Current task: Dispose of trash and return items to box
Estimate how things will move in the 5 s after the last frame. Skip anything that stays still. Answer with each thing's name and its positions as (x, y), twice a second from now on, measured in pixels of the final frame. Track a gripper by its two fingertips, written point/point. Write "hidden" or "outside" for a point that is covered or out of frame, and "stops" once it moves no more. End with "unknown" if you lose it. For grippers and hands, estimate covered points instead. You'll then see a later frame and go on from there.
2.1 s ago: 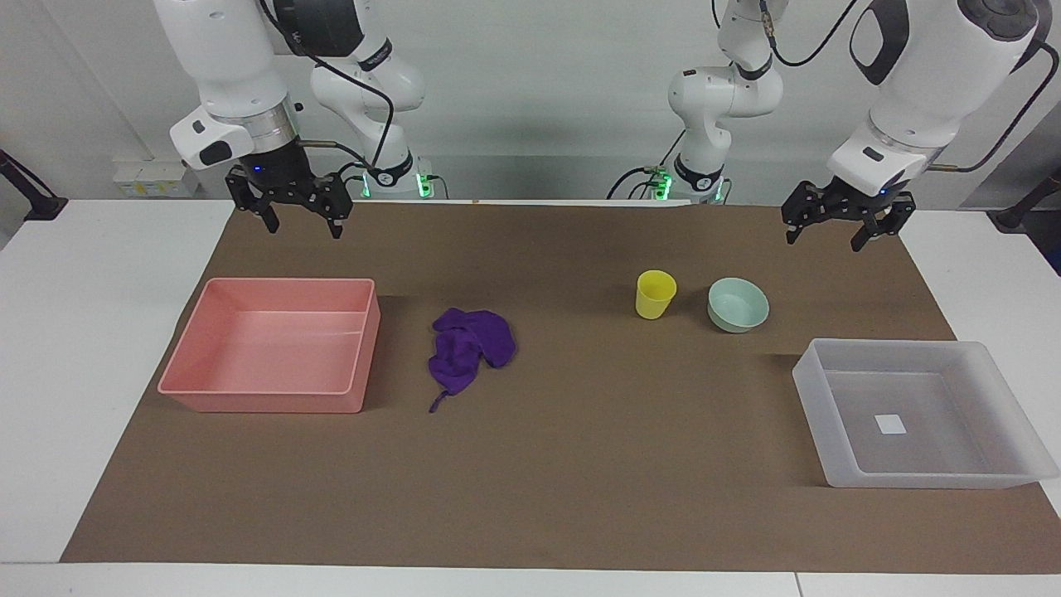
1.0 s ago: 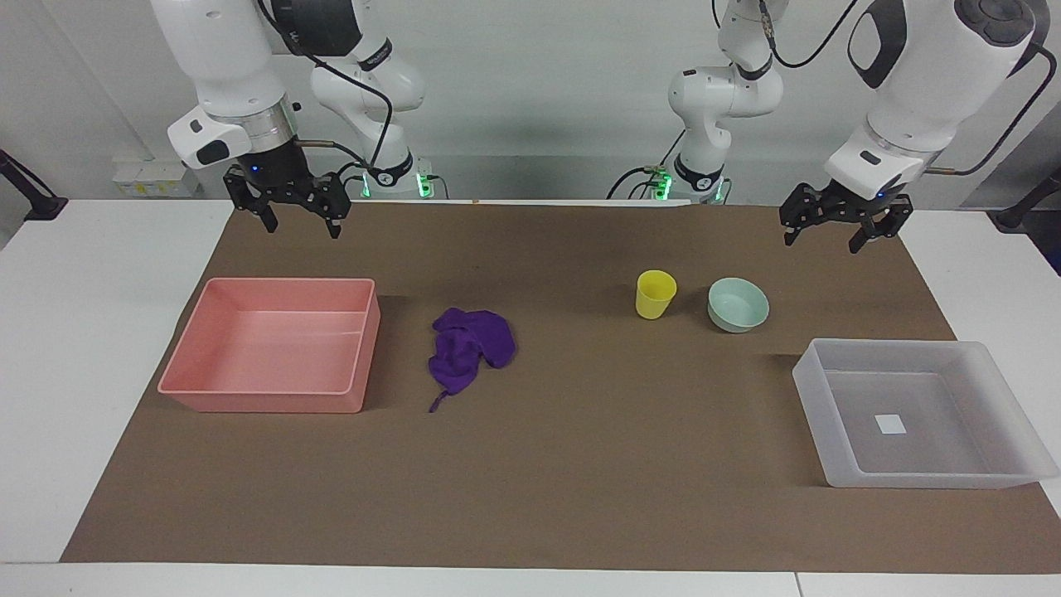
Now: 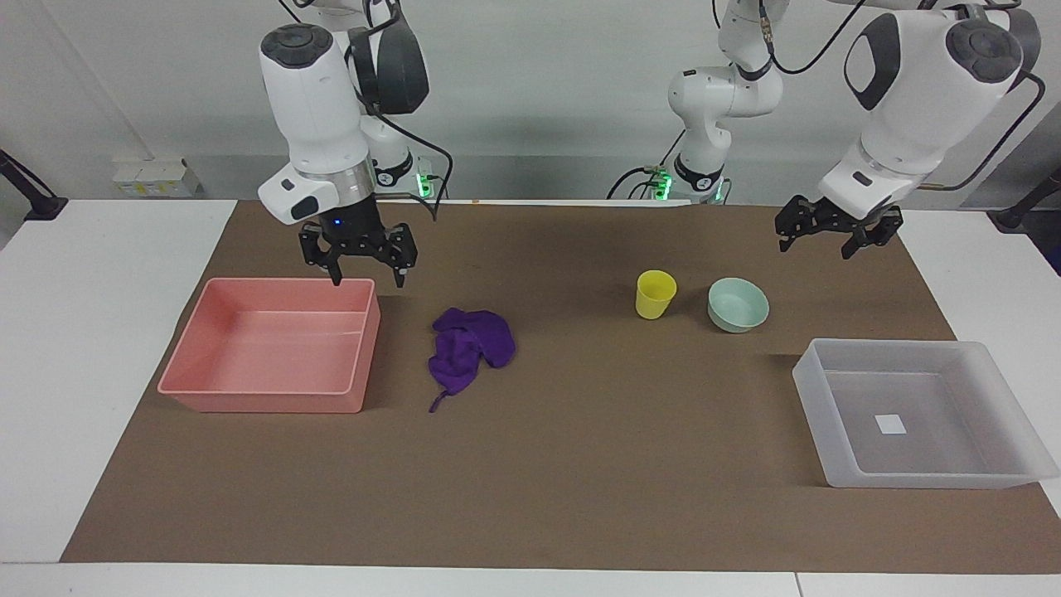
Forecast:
purple cloth: (469, 347) (469, 347) (469, 347) (469, 347) (468, 348) (466, 352) (441, 339) (364, 309) (306, 302) (307, 326) (317, 342)
pale green bowl: (738, 305) (738, 305) (738, 305) (736, 296) (769, 294) (843, 309) (908, 376) (889, 400) (883, 406) stops
robot's left gripper: (787, 247)/(844, 253) (751, 274)/(797, 278) (729, 292)/(769, 294) (746, 296)/(761, 296) (774, 281)/(775, 281) (873, 286)/(874, 286) (934, 370)/(934, 369) (912, 394)/(913, 394) (905, 404)/(932, 397) (890, 356)/(939, 349) (740, 294)/(791, 295)
robot's right gripper: (341, 281)/(399, 283) (402, 315)/(456, 315) (430, 329)/(477, 326) (437, 334)/(482, 331) (444, 338)/(488, 335) (459, 343)/(481, 341) (440, 322)/(445, 322) (362, 288)/(366, 289) (303, 285)/(307, 287) (286, 288)/(300, 295) (263, 267)/(308, 284)

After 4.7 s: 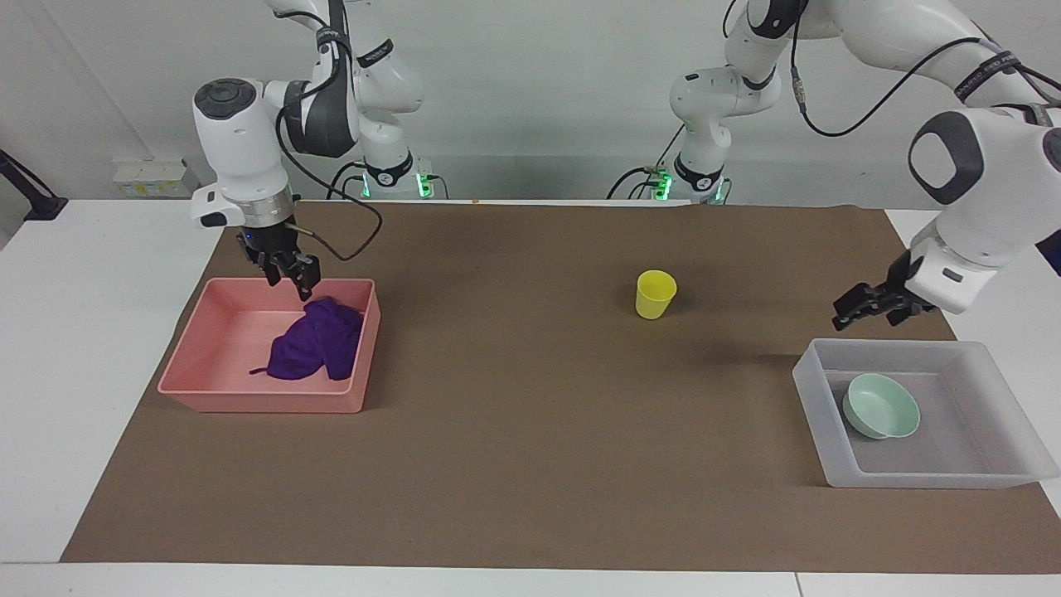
yellow cup: (655, 294) (655, 294) (655, 294) (655, 294) (657, 292) (701, 281) (810, 308) (881, 342) (903, 372) (897, 388) (887, 395)
robot's left gripper: (839, 325)/(889, 320) (681, 277)/(729, 282) (647, 284)/(689, 291) (661, 292)/(676, 294) (669, 294)/(670, 294) (714, 278)/(715, 278) (820, 298)/(821, 298) (905, 335)/(906, 335) (937, 365)/(938, 364) (913, 381)/(914, 381) (900, 390)/(919, 383)
robot's right gripper: (277, 283)/(306, 296) (255, 252)/(303, 268) (269, 223)/(324, 234) stops

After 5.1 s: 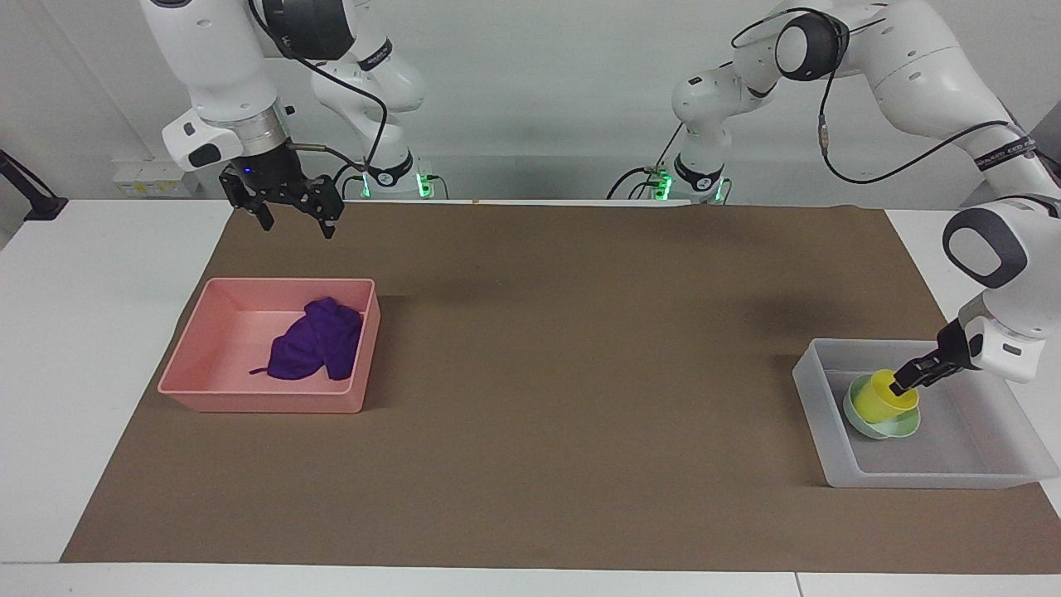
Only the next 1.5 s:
robot's left gripper: (900, 391)/(925, 382) (905, 336)/(955, 328) (812, 248)/(870, 244) (814, 237)/(870, 231)

